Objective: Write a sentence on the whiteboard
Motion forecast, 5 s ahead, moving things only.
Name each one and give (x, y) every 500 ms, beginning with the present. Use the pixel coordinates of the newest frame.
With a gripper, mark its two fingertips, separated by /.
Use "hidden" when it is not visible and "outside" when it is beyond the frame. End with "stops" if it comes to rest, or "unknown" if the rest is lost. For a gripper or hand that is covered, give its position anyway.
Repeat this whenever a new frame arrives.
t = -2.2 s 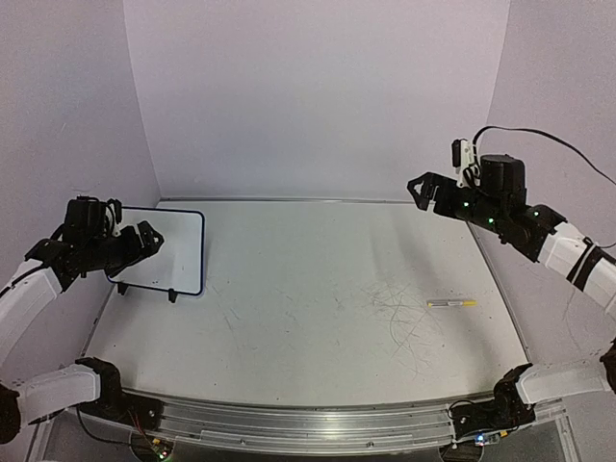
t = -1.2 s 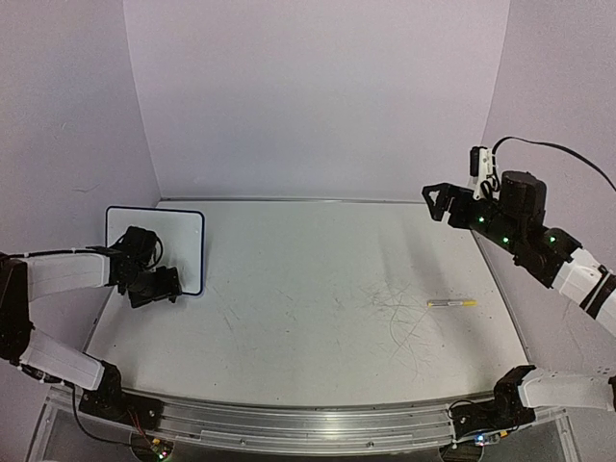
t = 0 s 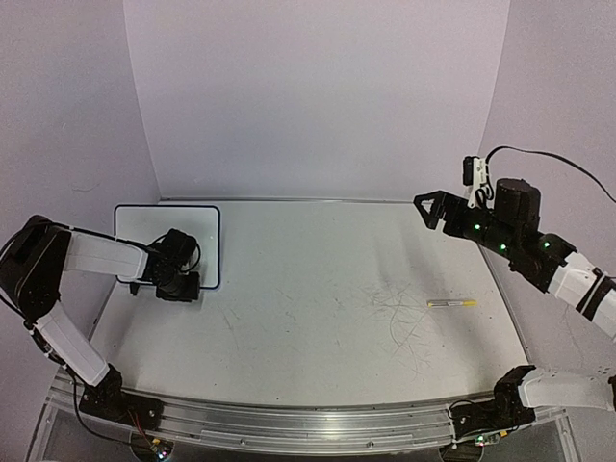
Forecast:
blue-framed whiteboard: (167, 245) (227, 248) (265, 251) (271, 251) (271, 251) (271, 251) (272, 251) (273, 251) (272, 250) (272, 250) (279, 253)
left gripper: (197, 289)/(190, 285) (261, 297)/(255, 292) (300, 309)/(293, 301) (260, 258)/(253, 252) (224, 227)/(218, 223) (214, 236)/(209, 233) (211, 234)/(206, 231) (220, 238)/(215, 235) (231, 243)/(226, 239) (222, 234)/(217, 231) (226, 234)/(221, 230)
right gripper: (414, 201)/(418, 197) (405, 216)/(409, 212) (380, 248)/(384, 244) (316, 282)/(321, 278) (283, 298)/(289, 292) (283, 304)/(290, 296) (283, 303)/(289, 297) (286, 303)/(292, 296) (293, 302)/(297, 295) (287, 301)/(292, 295) (294, 303)/(299, 297)

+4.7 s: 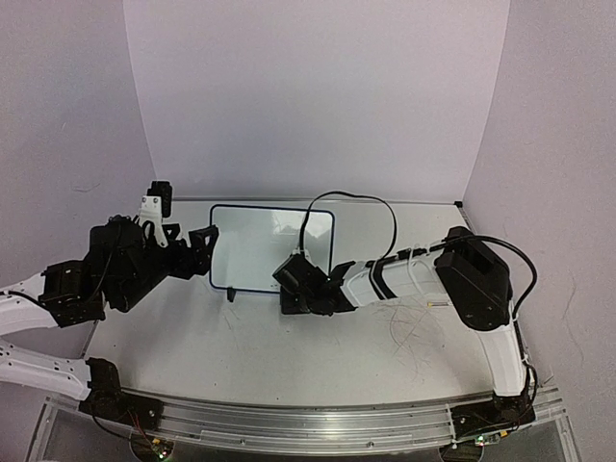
blue-framed whiteboard: (271, 250) (284, 255) (301, 259) (310, 262) stops
white marker: (449, 303) (449, 303) (449, 303) (449, 303) (449, 303) (449, 303) (449, 303) (451, 299) (454, 295) (439, 250) (379, 231)
yellow marker cap: hidden hidden (469, 303) (469, 303) hidden hidden hidden hidden hidden (423, 184) (370, 203)
left gripper: (218, 231)/(213, 227) (231, 237)/(226, 233) (247, 241)/(243, 237) (264, 243)/(259, 240) (270, 242)/(265, 239) (271, 243)/(266, 239) (270, 241)/(266, 238) (270, 240)/(265, 237) (270, 238)/(265, 235) (268, 231)/(263, 228) (286, 230)/(281, 225)
right gripper: (284, 300)/(290, 295) (300, 304)/(306, 298) (319, 308)/(324, 302) (332, 311)/(337, 304) (365, 280)/(370, 273) (411, 272)/(419, 264) (436, 283)/(451, 280) (442, 285)/(453, 285) (448, 287)/(456, 289) (436, 249)/(440, 249) (377, 234)/(380, 231)

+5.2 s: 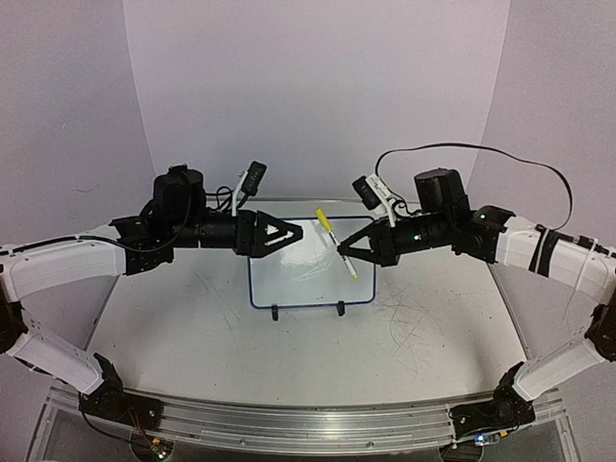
white marker: (339, 247) (327, 261) (326, 266) (327, 268) (310, 234) (290, 194) (298, 189) (304, 199) stops
yellow marker cap: (323, 219) (308, 234) (306, 239) (306, 241) (282, 213) (254, 180) (261, 177) (268, 185) stops
left gripper: (302, 234)/(298, 229) (315, 249)/(310, 245) (316, 248)/(313, 245) (316, 250)/(313, 246) (293, 221)/(290, 216) (266, 185)/(264, 180) (273, 180)/(270, 176) (281, 189)/(278, 185) stops
right gripper: (337, 250)/(341, 247) (326, 266)/(330, 263) (324, 271)/(328, 267) (324, 273)/(329, 269) (332, 247)/(336, 242) (335, 214)/(339, 209) (300, 197)/(304, 191) (297, 198)/(300, 194) (295, 199)/(298, 194) (293, 196)/(296, 192) (292, 195)/(295, 190)

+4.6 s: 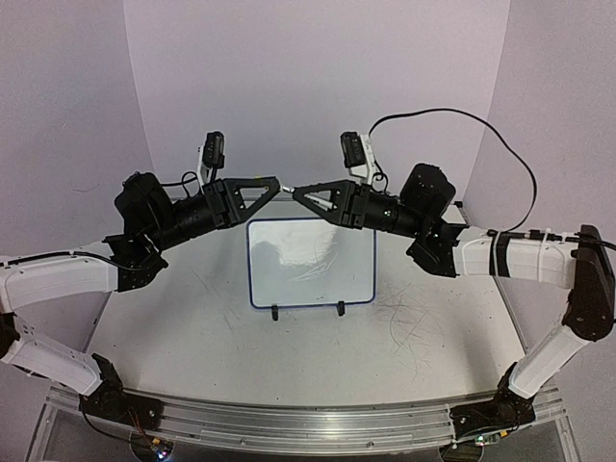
white marker: (302, 194) (302, 195) (343, 193) (424, 191) (434, 194) (434, 194) (433, 194) (431, 196) (444, 202) (460, 209) (457, 211)
yellow marker cap: (267, 181) (266, 182) (240, 174) (194, 159) hidden hidden hidden (223, 292) hidden hidden hidden
left gripper: (279, 186)/(276, 181) (279, 186)/(276, 182) (253, 176)/(249, 171) (206, 187)/(202, 182) (204, 265)/(200, 260) (211, 300)/(207, 295) (214, 303)/(207, 296) (216, 300)/(207, 292) (243, 300)/(236, 294) (276, 308)/(270, 302) (297, 313)/(292, 306)
right gripper: (293, 195)/(295, 191) (292, 194)/(295, 189) (334, 191)/(337, 186) (417, 190)/(420, 185) (429, 195)/(432, 191) (428, 194)/(432, 190) (426, 195)/(430, 191) (424, 197)/(428, 192) (436, 202)/(441, 197) (451, 207)/(456, 203) (448, 210)/(453, 206)

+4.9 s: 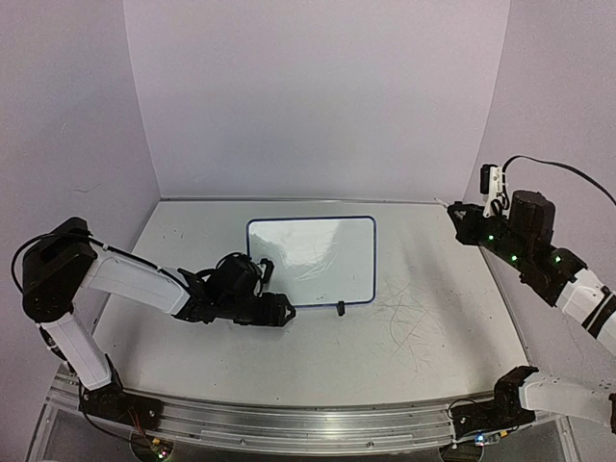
white marker: (456, 211) (459, 216) (462, 220) (445, 209) (428, 197) (360, 213) (317, 240) (305, 242) (297, 239) stops
left gripper: (295, 313)/(291, 306) (305, 312)/(300, 306) (314, 311)/(309, 305) (273, 285)/(268, 280) (233, 259)/(228, 254) (243, 262)/(240, 257) (257, 274)/(254, 269) (267, 275)/(265, 270) (272, 276)/(270, 272) stops
right gripper: (448, 210)/(452, 206) (450, 214)/(455, 210) (453, 218)/(458, 214) (436, 207)/(440, 203) (418, 196)/(423, 192) (351, 212)/(355, 209) (308, 240)/(312, 236) (295, 242)/(299, 238) (287, 239)/(291, 235) stops

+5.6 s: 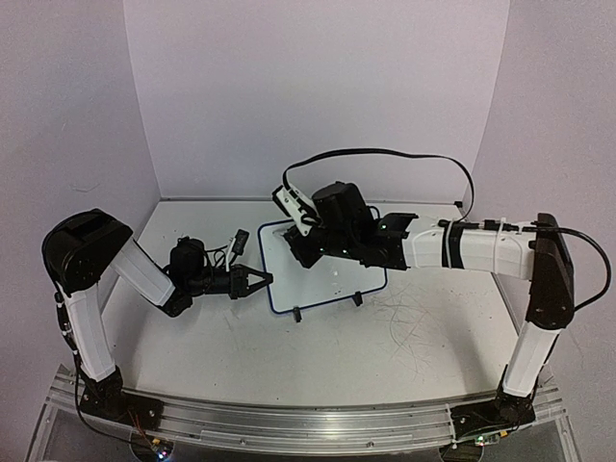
white marker: (293, 238) (293, 238) (292, 238) (292, 240) (292, 241) (291, 248) (291, 254) (293, 244) (293, 238) stops
right gripper: (283, 237)/(287, 233) (283, 237)/(287, 233) (283, 237)/(287, 233) (282, 239)/(286, 235) (282, 240)/(286, 236) (281, 247)/(285, 243) (281, 253)/(284, 250) (283, 243)/(286, 240) (284, 237)/(288, 233) stops

